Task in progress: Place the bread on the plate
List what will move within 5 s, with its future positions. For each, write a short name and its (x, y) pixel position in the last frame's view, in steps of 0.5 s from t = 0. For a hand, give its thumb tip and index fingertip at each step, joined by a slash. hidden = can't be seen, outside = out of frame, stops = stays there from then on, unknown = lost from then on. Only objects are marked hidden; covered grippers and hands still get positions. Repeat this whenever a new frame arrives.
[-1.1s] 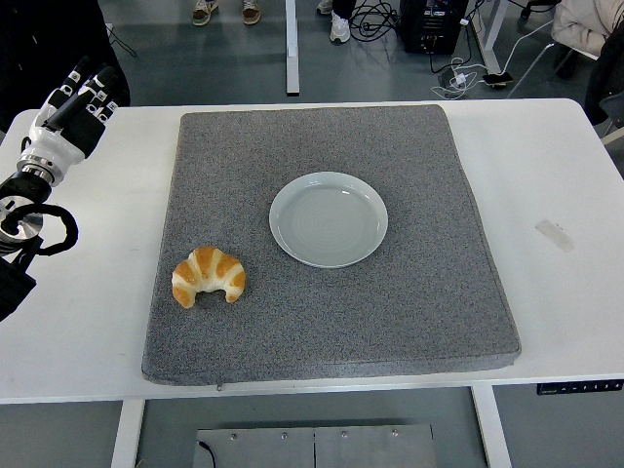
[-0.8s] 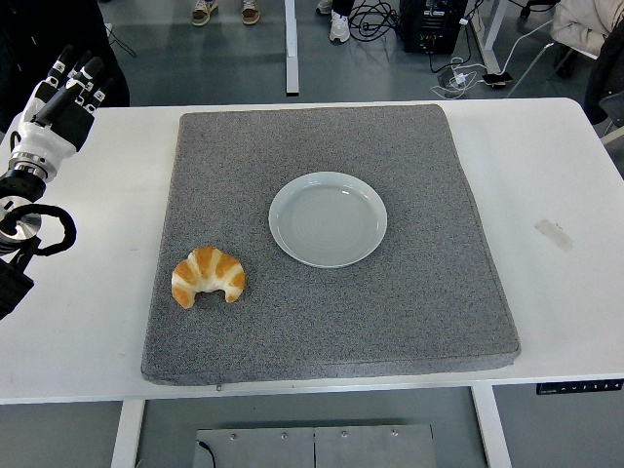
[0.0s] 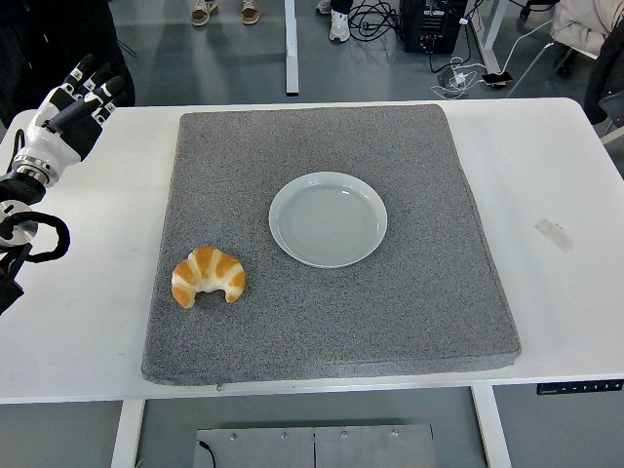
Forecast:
white and black robot hand: (122, 80)/(92, 57) (124, 88)/(92, 40) (171, 121)/(158, 45) (193, 181)/(208, 97) (190, 224)/(218, 138) (185, 260)/(217, 176) (191, 282)/(226, 195) (202, 298)/(237, 212) (211, 299)/(241, 215) (216, 293)/(238, 212) (218, 284)/(238, 236)

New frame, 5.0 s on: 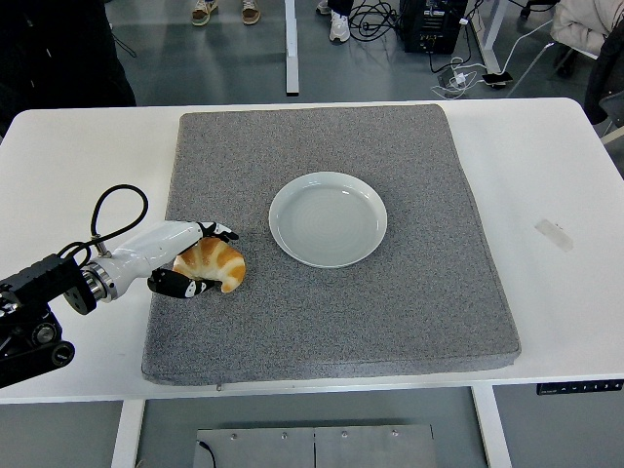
golden croissant: (209, 263) (215, 262) (217, 202) (249, 166) (292, 181) (314, 209) (316, 218) stops
white and black robot hand: (218, 284)/(238, 237) (223, 280)/(242, 245) (224, 222)/(244, 185) (256, 184)/(275, 148) (298, 199)/(319, 165) (319, 225)/(341, 194) (321, 233)/(342, 203) (320, 236)/(343, 198) (319, 240)/(347, 173) (324, 232)/(351, 149) (286, 155)/(278, 61)

